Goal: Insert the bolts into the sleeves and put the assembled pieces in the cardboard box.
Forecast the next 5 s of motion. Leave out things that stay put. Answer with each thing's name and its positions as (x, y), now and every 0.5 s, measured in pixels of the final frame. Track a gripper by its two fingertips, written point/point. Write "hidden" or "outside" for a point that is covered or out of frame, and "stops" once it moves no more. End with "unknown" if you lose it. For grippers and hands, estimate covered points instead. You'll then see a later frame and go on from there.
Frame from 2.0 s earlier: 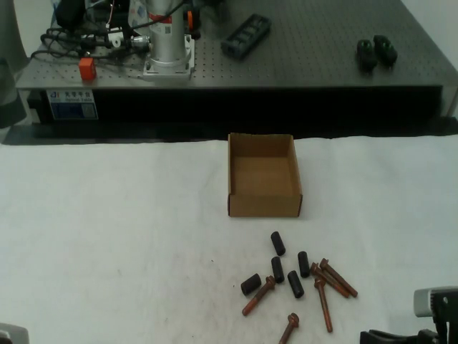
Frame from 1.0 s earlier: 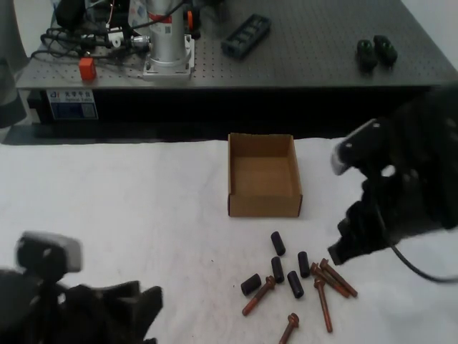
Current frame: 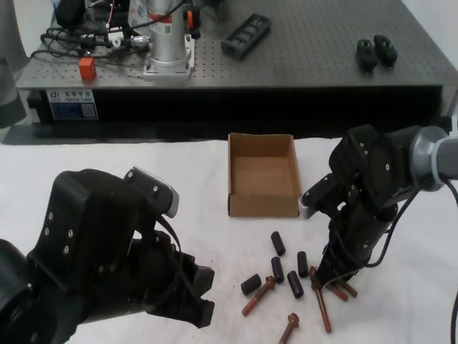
copper bolt: (339, 278) (344, 273) (372, 279) (375, 276) (363, 250) (318, 139) (288, 158) (283, 172) (269, 144) (269, 139) (282, 167)
black sleeve: (250, 284) (250, 284) (250, 284) (250, 283) (252, 271) (262, 217) (276, 221) (277, 221) (267, 159) (269, 134) (282, 163)
left gripper: (190, 262)/(210, 274) (206, 263)/(225, 271) (234, 271)/(254, 284) (242, 277)/(257, 288) (247, 270)/(256, 277) (265, 214)/(270, 224) (278, 220)/(282, 229) (278, 219)/(283, 229) (265, 156)/(273, 162) (262, 132)/(275, 135) (267, 156)/(288, 156)
right gripper: (325, 280)/(339, 269) (335, 272)/(344, 265) (362, 270)/(371, 263) (365, 267)/(374, 261) (355, 242)/(363, 236) (313, 128)/(321, 122) (283, 144)/(289, 137) (277, 160)/(283, 153) (325, 171)/(330, 163) (367, 209)/(375, 199) (366, 257)/(386, 239)

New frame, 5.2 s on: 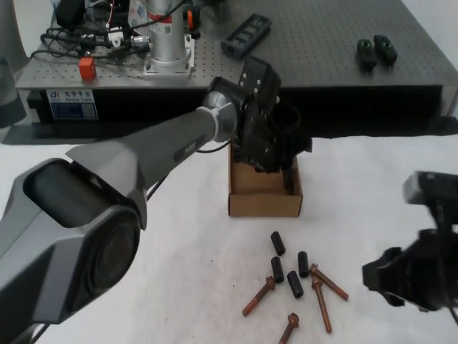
copper bolt: (328, 282) (328, 282) (328, 282) (337, 278) (376, 282) (417, 292) (420, 297) (388, 235) (327, 142) (302, 139) (299, 138)
black sleeve: (278, 243) (278, 243) (278, 243) (278, 243) (278, 243) (276, 242) (273, 241) (276, 236) (287, 221) (293, 200) (291, 185)
left gripper: (269, 166)/(293, 165) (230, 118)/(252, 122) (198, 161)/(218, 158) (219, 224)/(242, 223) (251, 247)/(275, 251) (268, 241)/(287, 247) (267, 244)/(278, 246) (271, 238)/(280, 244) (284, 222)/(291, 233) (291, 203)/(296, 214) (289, 188)/(295, 199)
right gripper: (366, 276)/(390, 255) (329, 284)/(348, 271) (324, 288)/(338, 280) (332, 279)/(342, 273) (369, 278)/(379, 273) (409, 284)/(419, 279) (411, 288)/(421, 283) (380, 228)/(389, 222) (321, 135)/(328, 128) (296, 130)/(303, 123) (303, 142)/(310, 135)

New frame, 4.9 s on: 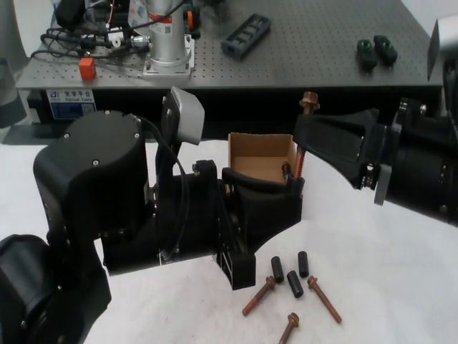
copper bolt: (303, 141) (282, 123) (261, 105) (275, 148) (278, 157) (280, 155) (273, 177) (262, 195) hidden hidden hidden
copper bolt: (324, 300) (324, 300) (324, 300) (324, 300) (324, 300) (324, 300) (330, 289) (372, 272) (406, 292) (414, 318) (404, 301)
black sleeve: (295, 195) (278, 146) (261, 97) (276, 143) (278, 153) (281, 150) (271, 174) (258, 192) hidden hidden hidden
black sleeve: (278, 269) (278, 269) (278, 269) (278, 269) (278, 269) (278, 269) (278, 269) (278, 269) (278, 269) (278, 269) (275, 257)
left gripper: (293, 198)/(298, 209) (274, 147)/(283, 156) (255, 97)/(268, 102) (269, 145)/(281, 147) (271, 155)/(284, 156) (272, 153)/(287, 154) (265, 157)/(289, 156) (253, 166)/(277, 167) (254, 215)/(276, 219) (264, 263)/(284, 268) (265, 256)/(283, 259)
right gripper: (296, 133)/(303, 125) (331, 179)/(337, 171) (365, 226)/(371, 216) (359, 302)/(381, 277) (317, 299)/(335, 286) (318, 303)/(334, 293) (325, 292)/(335, 285) (365, 268)/(375, 262) (398, 284)/(408, 278) (405, 310)/(416, 304) (395, 293)/(405, 287)

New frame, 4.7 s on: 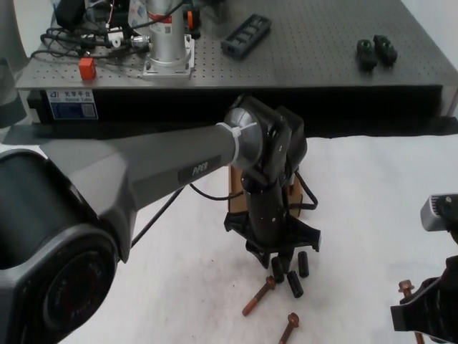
copper bolt: (414, 317) (398, 289) (374, 236) (321, 155) (306, 150) (303, 160) (271, 179) (280, 162) (281, 175) (276, 190) (274, 191)
black sleeve: (278, 269) (273, 248) (268, 217) (285, 209) (298, 208) (300, 210) (272, 171) (281, 155) (279, 170) (273, 186) (270, 188)
left gripper: (266, 266)/(286, 270) (265, 249)/(280, 252) (263, 222)/(273, 224) (285, 211)/(292, 220) (299, 209)/(305, 219) (300, 210)/(306, 220) (270, 168)/(280, 174) (276, 155)/(287, 158) (273, 166)/(291, 164) (248, 135)/(270, 133) (229, 161)/(249, 161)
right gripper: (404, 309)/(415, 303) (389, 283)/(398, 276) (366, 231)/(373, 224) (314, 148)/(321, 141) (298, 142)/(305, 134) (296, 153)/(303, 145) (323, 157)/(329, 146) (365, 242)/(370, 233) (373, 286)/(392, 265) (332, 274)/(356, 263) (309, 266)/(327, 264)

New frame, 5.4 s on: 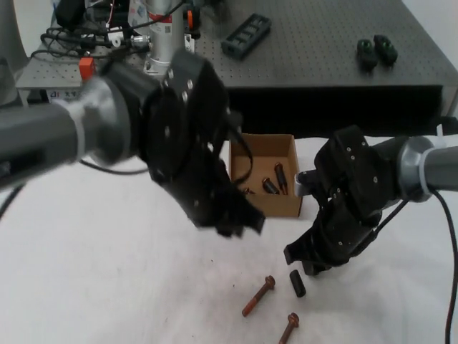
copper bolt: (258, 296) (258, 296) (258, 296) (273, 244) (287, 193) (301, 141) (306, 139) (309, 136) (317, 144) (304, 120) (274, 174)
black sleeve: (307, 263) (329, 268) (389, 283) (363, 270) (337, 257) (311, 244) (299, 207) (309, 181) (316, 148) (305, 119) (273, 169)
left gripper: (223, 232)/(241, 234) (250, 299)/(268, 310) (256, 293)/(270, 301) (270, 236)/(283, 242) (284, 178)/(295, 184) (298, 120)/(308, 125) (304, 118)/(313, 123) (308, 111)/(317, 117) (310, 127)/(319, 134) (262, 191)/(279, 201) (242, 302)/(262, 311)
right gripper: (308, 271)/(324, 266) (329, 277)/(339, 272) (384, 289)/(394, 282) (357, 277)/(366, 269) (331, 264)/(338, 256) (304, 252)/(311, 243) (292, 215)/(298, 206) (299, 189)/(306, 180) (307, 152)/(315, 144) (301, 121)/(309, 117) (268, 169)/(281, 167)

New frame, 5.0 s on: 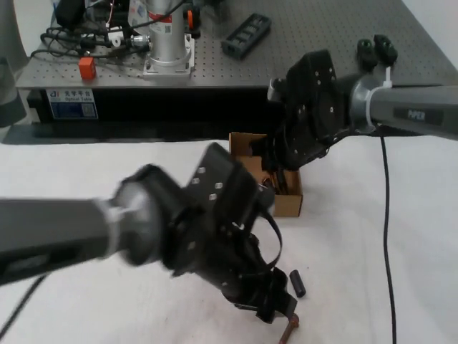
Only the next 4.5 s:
copper bolt: (274, 174) hidden hidden hidden (270, 196) (270, 196) (270, 196) (270, 196) hidden hidden
copper bolt: (286, 336) (286, 336) (276, 334) (233, 301) (197, 269) (190, 251) (198, 237) (231, 184) (255, 191) (269, 196)
black sleeve: (273, 169) hidden hidden hidden (266, 193) (266, 193) (266, 193) (266, 193) hidden hidden
black sleeve: (298, 283) (298, 283) (298, 283) (298, 283) (298, 283) (297, 283) (294, 277) (293, 257) (281, 261) (274, 263)
left gripper: (242, 302)/(262, 311) (277, 325)/(294, 334) (276, 332)/(286, 338) (233, 291)/(243, 296) (196, 253)/(208, 257) (190, 231)/(203, 235) (197, 217)/(210, 221) (228, 163)/(240, 167) (254, 169)/(263, 176) (270, 173)/(277, 181)
right gripper: (268, 169)/(281, 167) (286, 137)/(307, 135) (308, 90)/(327, 85) (299, 205)/(318, 198) (293, 298)/(311, 289) (293, 298)/(308, 290) (289, 285)/(299, 281) (287, 266)/(298, 260) (275, 265)/(282, 257) (268, 265)/(273, 255)

